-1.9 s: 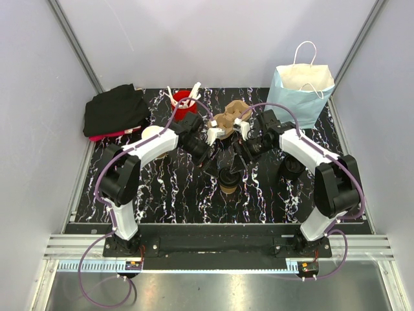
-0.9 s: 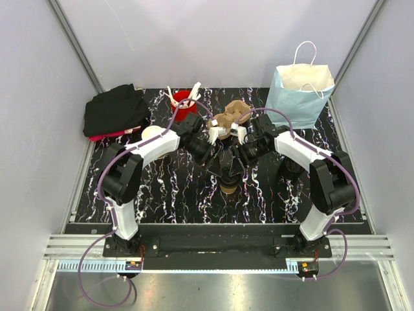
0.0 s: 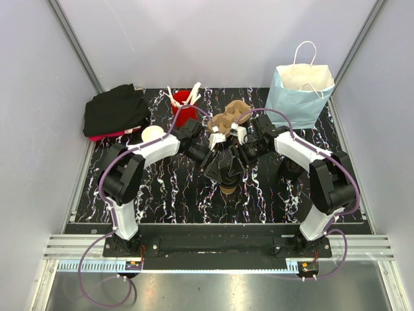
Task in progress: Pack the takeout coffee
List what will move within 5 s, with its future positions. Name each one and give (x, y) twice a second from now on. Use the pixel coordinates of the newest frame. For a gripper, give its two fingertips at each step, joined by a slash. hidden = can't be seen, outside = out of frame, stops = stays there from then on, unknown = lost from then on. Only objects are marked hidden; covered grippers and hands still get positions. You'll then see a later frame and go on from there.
robot's left gripper: (217, 177)/(221, 181) (217, 175)/(221, 180) (216, 177)/(220, 181) (217, 180)/(220, 182) (214, 166)/(219, 170) (215, 159)/(221, 165) (200, 136)/(209, 144) (176, 115)/(188, 125) (160, 118)/(174, 126) stops
robot's right gripper: (230, 175)/(236, 171) (230, 175)/(236, 171) (230, 175)/(236, 171) (230, 175)/(236, 171) (230, 175)/(236, 171) (231, 167)/(239, 161) (244, 166)/(249, 147) (245, 180)/(240, 158) (239, 188)/(233, 172) (237, 182)/(233, 174) (236, 181)/(234, 175)

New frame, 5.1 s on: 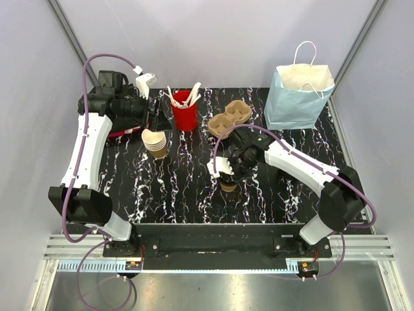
brown coffee cup with black lid: (228, 178) (231, 176) (231, 170) (246, 160) (279, 155) (312, 158) (319, 162) (325, 165) (323, 161) (318, 140) (315, 92)
robot's left gripper: (158, 120)/(172, 127) (158, 120)/(172, 127) (159, 121)/(173, 128) (171, 103)/(184, 111) (215, 90)/(226, 103) (258, 83)/(264, 107) (286, 90)/(285, 114) (290, 86)/(293, 107) (291, 82)/(293, 102) (281, 83)/(286, 105) (244, 45)/(256, 72)
robot's right gripper: (236, 181)/(234, 176) (236, 181)/(235, 180) (232, 171)/(232, 170) (244, 162)/(244, 161) (277, 154)/(278, 154) (313, 161)/(313, 160) (322, 166)/(322, 166) (322, 166)/(323, 165) (319, 165)/(319, 165) (315, 141)/(316, 140) (312, 92)/(313, 92)

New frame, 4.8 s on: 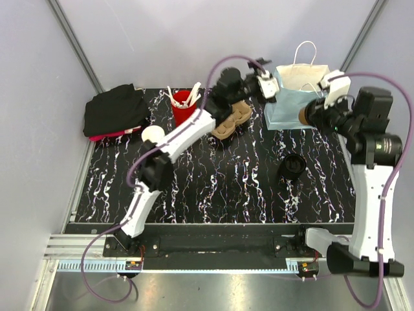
brown coffee cup with black lid: (312, 114) (318, 70) (312, 73) (304, 77) (293, 84) (291, 85) (286, 89) (281, 91) (276, 95) (274, 100) (270, 103)
light blue paper bag: (299, 96) (299, 96) (298, 96) (297, 96) (295, 98) (293, 99) (288, 102) (284, 105) (280, 108) (278, 111) (274, 115)
robot's left gripper: (270, 62)/(278, 86) (223, 72)/(235, 95) (194, 92)/(209, 111) (180, 91)/(196, 108) (179, 101)/(195, 117) (180, 104)/(196, 119) (181, 104)/(197, 119) (182, 105)/(198, 119) (182, 105)/(199, 120) (187, 105)/(203, 121) (192, 108)/(208, 124)
robot's right gripper: (312, 116)/(313, 116) (317, 71)/(317, 71) (313, 60)/(314, 60) (302, 75)/(302, 75) (286, 88)/(287, 88) (283, 89)/(283, 89) (278, 94)/(278, 93) (275, 98)/(275, 97) (270, 98)/(270, 98) (269, 105)/(269, 105) (266, 110)/(266, 109)

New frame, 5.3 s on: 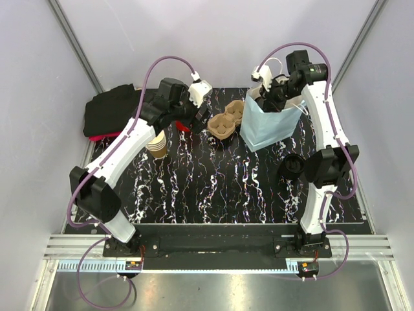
brown coffee cup with black lid: (265, 105) (256, 110) (241, 120) (233, 126) (232, 122) (241, 117) (260, 116) (260, 118) (258, 119) (255, 125) (251, 134)
light blue paper bag: (272, 117) (265, 121) (256, 130) (248, 134) (245, 136) (244, 136) (244, 135) (245, 136) (246, 138) (239, 140) (238, 141)
robot's left gripper: (191, 110)/(206, 125) (189, 108)/(205, 124) (184, 110)/(200, 126) (181, 109)/(198, 125) (183, 107)/(200, 123) (203, 93)/(219, 109) (215, 97)/(227, 113) (221, 110)/(222, 110) (225, 118)/(225, 118) (216, 122)/(216, 122) (211, 125)/(211, 125)
robot's right gripper: (262, 111)/(262, 111) (254, 116)/(254, 116) (241, 124)/(241, 123) (234, 130)/(234, 129) (232, 126)/(232, 126) (241, 114)/(241, 114) (258, 114)/(258, 113) (258, 116)/(258, 116) (257, 113)/(257, 112) (253, 121)/(253, 120) (246, 134)/(246, 134)

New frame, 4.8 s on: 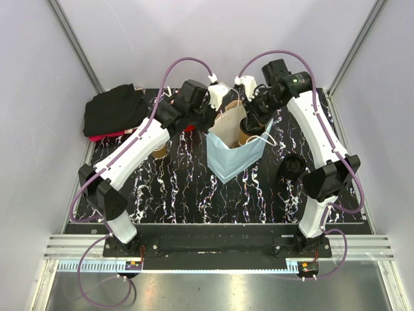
brown coffee cup with black lid: (251, 132) (250, 137) (251, 141) (252, 142) (252, 143) (253, 145) (254, 146) (254, 146) hidden hidden hidden
robot's left gripper: (213, 125)/(213, 125) (209, 123)/(209, 123) (203, 120)/(207, 124) (203, 114)/(216, 125) (210, 112)/(222, 123) (214, 112)/(219, 116) (213, 112)/(216, 114) (214, 112)/(215, 112) stops
robot's right gripper: (248, 128)/(249, 128) (247, 135)/(247, 135) (249, 139)/(250, 139) (250, 140)/(250, 139) (250, 141)/(251, 141) (251, 144)/(251, 144) (252, 146)/(253, 145) (253, 147)/(253, 146) (254, 147)/(254, 147) (253, 145)/(254, 144) (249, 147)/(249, 146)

